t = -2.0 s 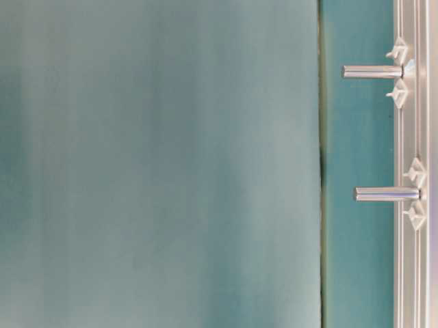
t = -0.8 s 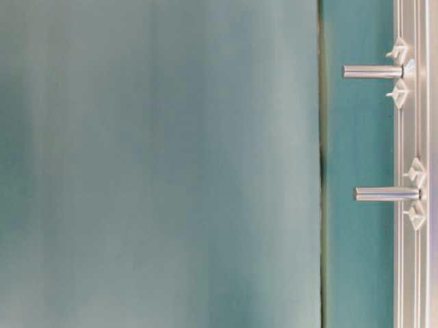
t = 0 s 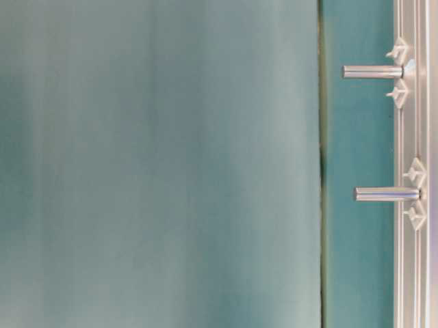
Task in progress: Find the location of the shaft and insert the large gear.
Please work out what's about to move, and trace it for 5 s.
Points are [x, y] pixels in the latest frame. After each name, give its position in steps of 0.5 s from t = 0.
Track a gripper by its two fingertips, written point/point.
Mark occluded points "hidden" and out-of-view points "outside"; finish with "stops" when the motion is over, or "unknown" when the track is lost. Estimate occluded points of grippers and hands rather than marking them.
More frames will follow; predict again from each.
robot's left gripper: outside [291, 302]/[293, 304] [343, 272]/[345, 274] [397, 256]/[400, 258] [434, 240]/outside outside outside outside [431, 210]/outside outside outside

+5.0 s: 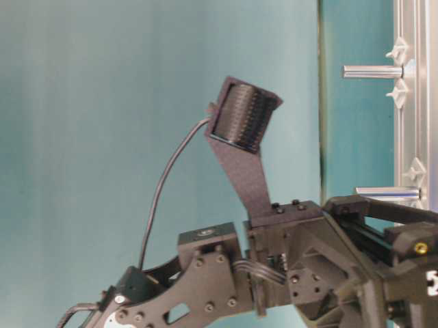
large blue gear: hidden hidden hidden hidden hidden hidden hidden [355, 143] [332, 114] [327, 93] [321, 72]
robot's left gripper: outside outside outside outside outside outside [390, 162]/outside [305, 122]/[332, 137] [282, 90]/[304, 100] [268, 65]/[288, 73] [273, 54]/[292, 58]

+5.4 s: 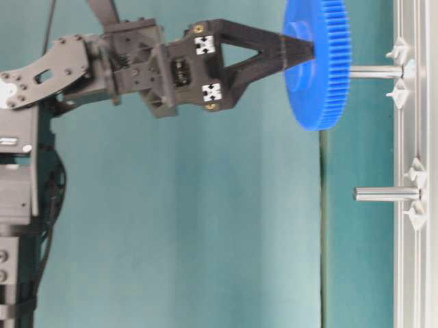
large blue gear: [317, 56] [334, 59] [344, 61] [342, 67] [342, 71] [343, 70] [343, 70] [344, 70] [344, 70] [344, 70] [349, 70]
robot's left gripper: [282, 47]/[302, 47] [291, 51]/[311, 51] [309, 53]/[332, 54] [307, 65]/[328, 65] [311, 80]/[332, 81] [308, 73]/[331, 74] [314, 71]/[338, 72] [311, 76]/[333, 76] [311, 76]/[333, 77] [310, 75]/[332, 76] [307, 79]/[333, 79]

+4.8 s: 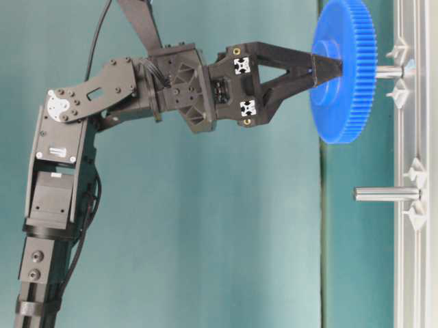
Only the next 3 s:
large blue gear: [344, 70] [369, 70] [389, 70] stops
robot's left gripper: [308, 77]/[335, 77] [306, 81]/[331, 81] [294, 82]/[317, 79] [295, 78]/[319, 76] [284, 68]/[307, 62] [274, 73]/[294, 65] [247, 71]/[262, 61]

